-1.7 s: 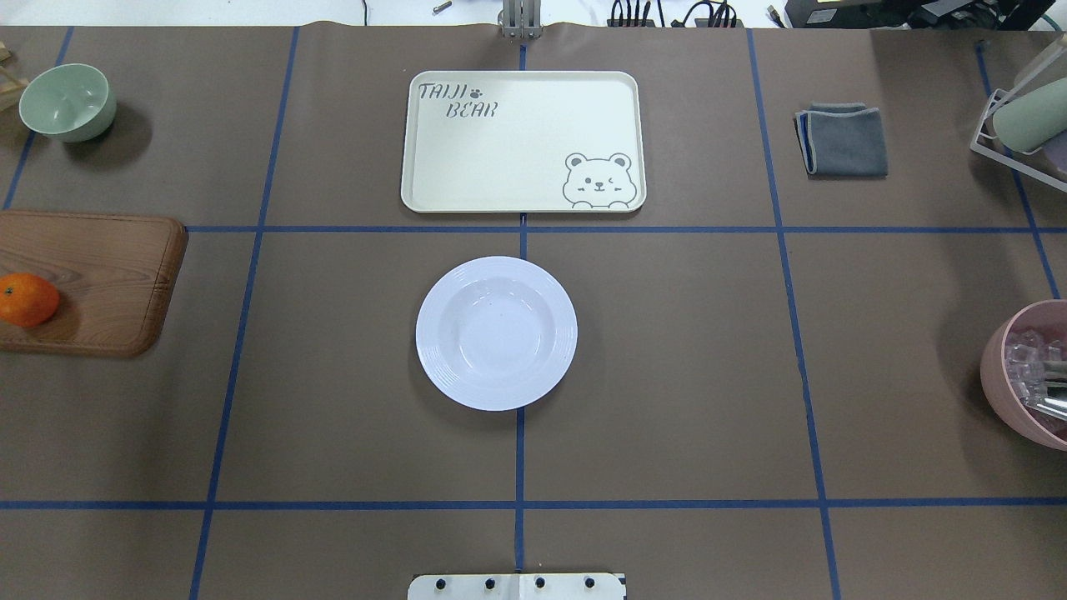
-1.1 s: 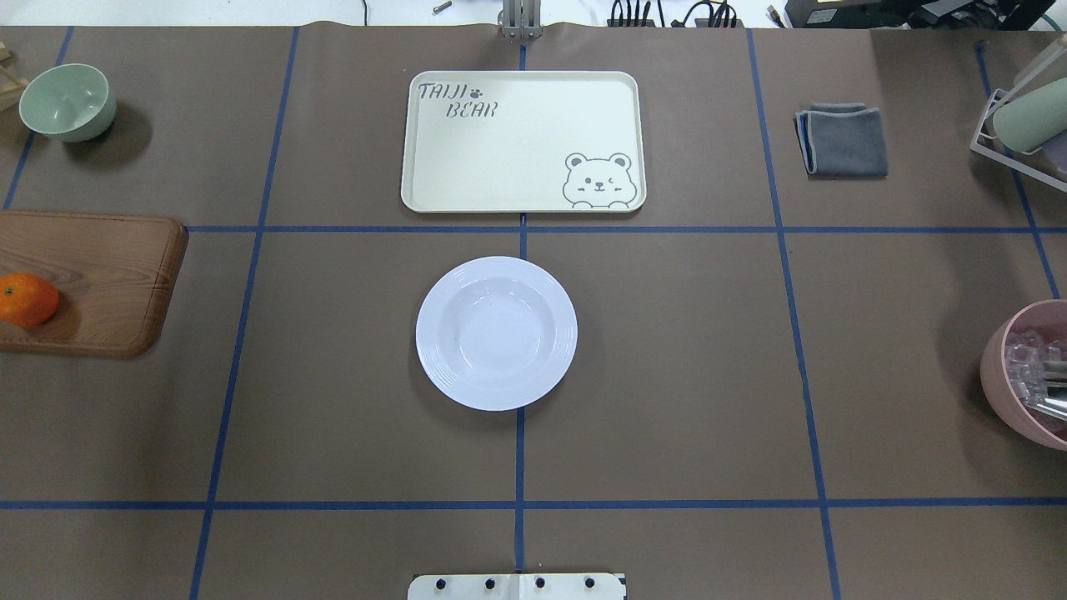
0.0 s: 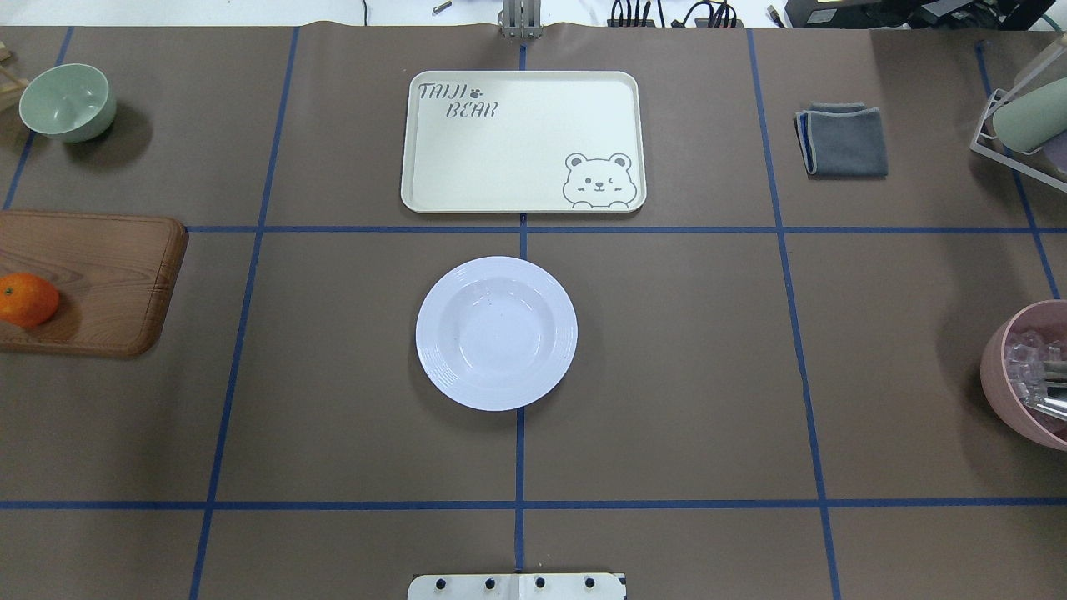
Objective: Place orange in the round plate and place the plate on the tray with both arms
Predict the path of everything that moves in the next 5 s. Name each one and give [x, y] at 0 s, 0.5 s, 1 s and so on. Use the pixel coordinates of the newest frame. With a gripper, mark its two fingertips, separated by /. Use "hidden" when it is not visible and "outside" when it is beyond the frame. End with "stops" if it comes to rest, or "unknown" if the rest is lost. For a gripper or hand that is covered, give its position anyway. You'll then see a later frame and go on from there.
orange: [27, 300] [27, 300] [27, 300] [27, 300] [27, 300] [26, 300] [27, 300] [74, 259] [215, 262] [365, 270] [466, 284]
robot's left gripper: outside outside outside outside/[16, 230] outside/[37, 261] outside/[49, 289] [11, 299]/[59, 305] [59, 262]/[104, 265] [245, 218]/[297, 207] [420, 273]/[470, 258] [460, 307]/[507, 295]
robot's right gripper: outside outside outside outside outside outside outside outside [1004, 174]/[1059, 182] [871, 150]/[927, 169] [784, 153]/[836, 180]

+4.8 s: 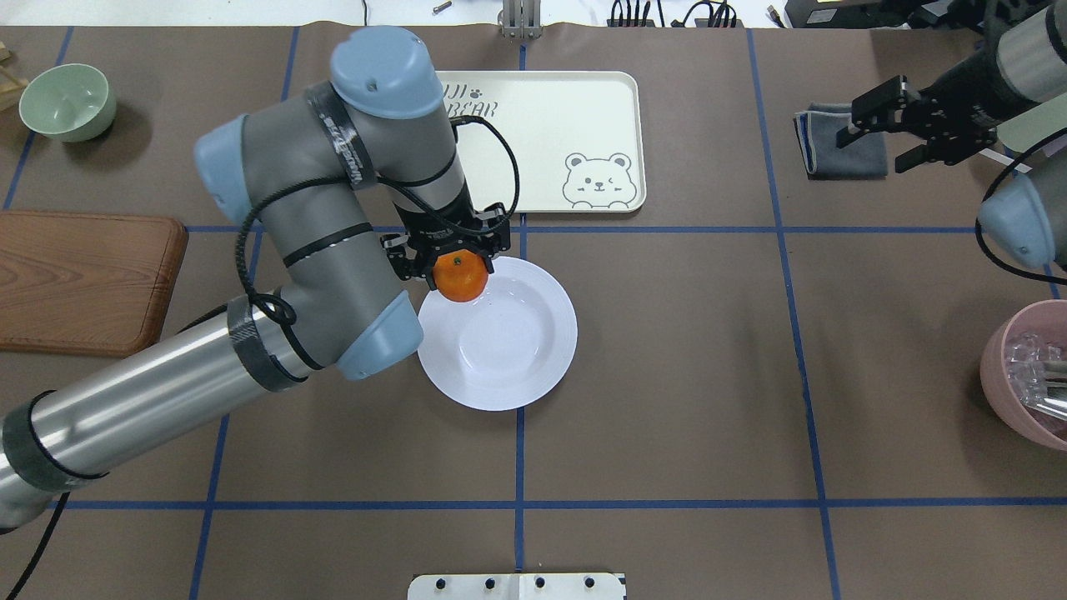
orange: [460, 275] [475, 301] [490, 327] stops
robot's left gripper: [453, 294]/[501, 281] [467, 324]/[513, 313] [470, 327]/[515, 317] [449, 312]/[510, 297] [326, 199]/[398, 190] [217, 133]/[288, 127] [170, 141]/[238, 137] [160, 141]/[227, 139] [158, 143]/[225, 141] stops
robot's right gripper: [805, 148]/[858, 174] [767, 158]/[819, 185] [750, 159]/[803, 184] [736, 165]/[789, 190] [669, 214]/[721, 236] [604, 259]/[648, 287] [583, 286]/[623, 314] [564, 309]/[604, 335] [555, 325]/[595, 350] [539, 326]/[576, 353] [531, 330]/[569, 357]

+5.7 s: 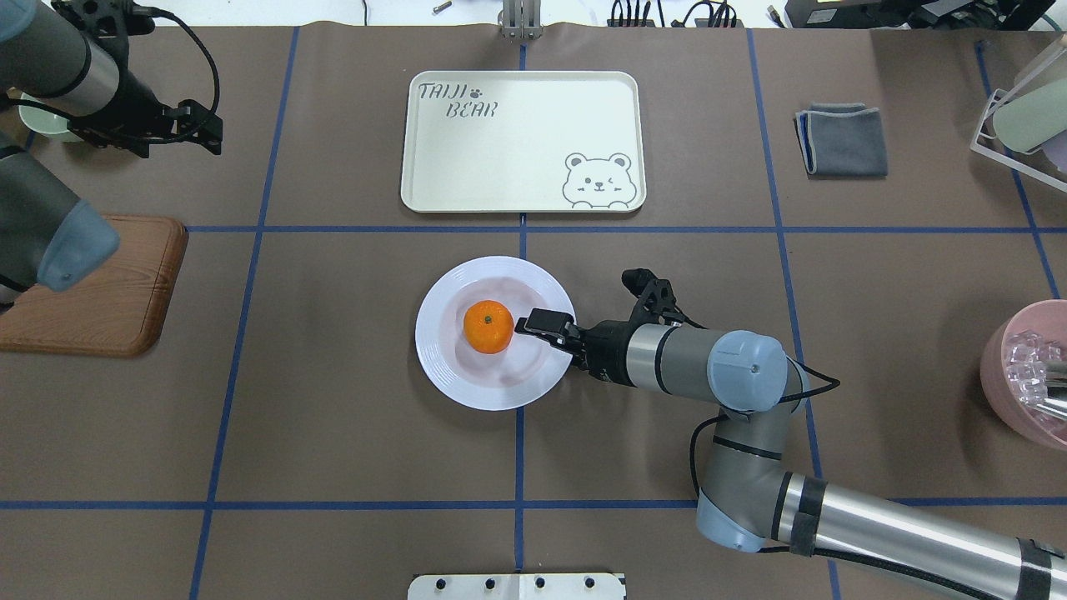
orange: [488, 327] [471, 317] [458, 305] [463, 186] [495, 128] [513, 118] [519, 125] stops
white round plate: [497, 333] [478, 324] [467, 315] [475, 200] [506, 140] [524, 129] [529, 136] stops
robot's left gripper: [152, 151]/[219, 149] [151, 152]/[217, 150] [150, 151]/[217, 148] [150, 151]/[217, 148] [152, 155]/[219, 152] [153, 156]/[219, 154] [151, 156]/[217, 153] [149, 153]/[215, 151] [105, 144]/[171, 148] outside outside
robot's right gripper: [518, 326]/[556, 354] [512, 325]/[532, 341] [506, 308]/[509, 312] [519, 222]/[522, 227] [541, 156]/[544, 161] [556, 149]/[561, 155] [557, 143]/[587, 173] [654, 124]/[709, 155] [893, 158]/[957, 171] outside outside

